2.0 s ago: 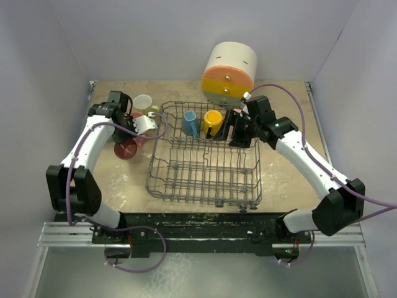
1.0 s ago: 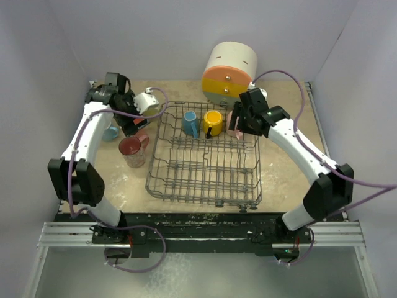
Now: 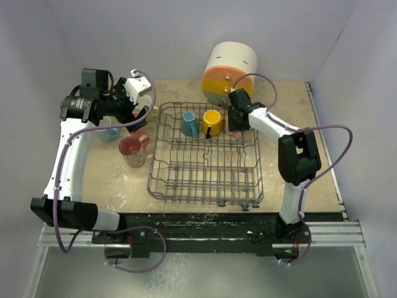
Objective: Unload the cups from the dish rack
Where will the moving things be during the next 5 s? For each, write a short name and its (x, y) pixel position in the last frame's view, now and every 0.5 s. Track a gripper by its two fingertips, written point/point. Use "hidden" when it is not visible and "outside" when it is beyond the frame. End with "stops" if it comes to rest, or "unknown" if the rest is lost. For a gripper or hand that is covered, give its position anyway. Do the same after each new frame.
pale pink mug: (234, 124) (234, 124) (227, 105) (193, 118) (177, 128) (160, 130) (148, 129) (104, 138) (99, 148) (105, 146) (109, 152)
robot's left gripper: (133, 104)/(147, 123) (134, 104)/(148, 123) (137, 107)/(149, 127) (145, 112)/(153, 136) (151, 111)/(158, 137) (154, 115)/(157, 126) (148, 117)/(150, 120) (88, 125)/(90, 128) (95, 145)/(97, 147) (99, 144)/(102, 145) (101, 151)/(105, 153)
robot's right gripper: (233, 130)/(240, 129) (235, 129)/(237, 129) (230, 112)/(232, 112) (196, 128)/(197, 129) (179, 140)/(179, 141) (164, 142)/(163, 144) (166, 137)/(166, 148) (195, 128)/(205, 136) (205, 129)/(219, 135) (209, 132)/(224, 138) (210, 131)/(226, 137)

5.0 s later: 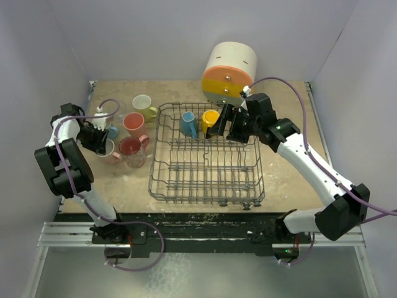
yellow mug with black handle: (211, 123) (211, 123) (211, 123) (211, 123) (211, 118) (210, 107) (185, 107) (165, 119) (154, 121) (148, 126) (129, 119)
robot's left gripper: (101, 150)/(106, 153) (84, 131)/(101, 140) (79, 105)/(100, 116) (79, 113)/(100, 124) (91, 113)/(110, 124) (120, 106)/(133, 122) (130, 111)/(140, 135) (134, 105)/(144, 130) (138, 102)/(144, 119) (141, 114)/(141, 114) (121, 111)/(121, 112)
robot's right gripper: (210, 131)/(226, 137) (211, 127)/(228, 132) (206, 123)/(222, 125) (205, 130)/(216, 130) (211, 130)/(213, 130) (212, 115)/(214, 115) (187, 120)/(189, 120) (175, 127)/(175, 128) (164, 135)/(164, 136) (156, 139)/(156, 143) (190, 123)/(201, 130)

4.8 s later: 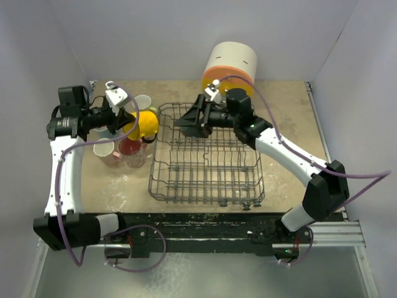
yellow mug with black handle: (141, 126) (103, 105) (114, 143) (126, 168) (133, 175) stops
blue mug with flower print: (189, 124) (189, 124) (189, 124) (189, 124) (189, 124) (189, 124) (188, 123) (188, 122) (189, 123) (189, 122) (180, 111)
robot's left gripper: (133, 117)/(134, 117) (95, 102)/(95, 102) (102, 135)/(102, 135) (125, 164)/(125, 165) (130, 168)/(131, 169) (128, 158)/(130, 166) (132, 136)/(138, 152) (135, 133)/(143, 148) (134, 130)/(142, 145) (134, 127)/(142, 143) (136, 121)/(144, 138)
robot's right gripper: (174, 124)/(182, 132) (198, 131)/(211, 136) (203, 136)/(218, 140) (204, 136)/(220, 139) (220, 135)/(234, 139) (203, 130)/(217, 130) (193, 128)/(203, 126) (197, 128)/(206, 126) (186, 127)/(195, 125) (191, 129)/(193, 128) (183, 113)/(185, 113)

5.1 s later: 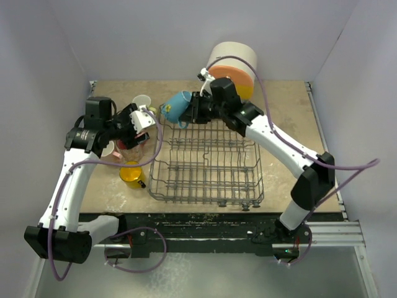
blue mug with flower print: (176, 107) (164, 125) (158, 130) (150, 134) (124, 141) (94, 152) (91, 168) (94, 171) (95, 172) (96, 172) (92, 173)
robot's left gripper: (139, 120)/(146, 137) (148, 119)/(153, 138) (146, 117)/(150, 135) (148, 124)/(149, 127) (113, 124)/(115, 126) (74, 144)/(76, 147) (85, 164)/(86, 166) (86, 166)/(90, 170) (81, 143)/(98, 155) (128, 144)/(141, 152) (131, 152)/(146, 164)
robot's right gripper: (180, 119)/(182, 119) (166, 135)/(167, 137) (163, 136)/(162, 138) (156, 147)/(155, 155) (184, 125)/(191, 134) (208, 132)/(222, 139) (217, 132)/(233, 138) (223, 132)/(240, 139) (236, 128)/(256, 135) (268, 122)/(291, 131) (278, 130)/(300, 141)

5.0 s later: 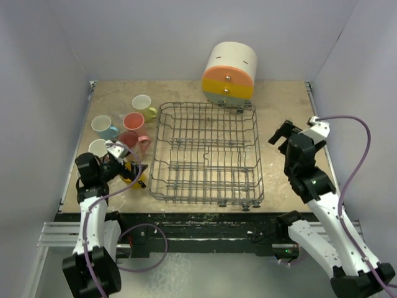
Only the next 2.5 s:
robot's left gripper: (131, 152)/(147, 165) (127, 155)/(143, 164) (117, 154)/(137, 159) (120, 155)/(139, 161) (118, 156)/(138, 162) (117, 157)/(138, 162)
robot's right gripper: (278, 130)/(300, 141) (282, 131)/(302, 145) (282, 133)/(302, 148) stops

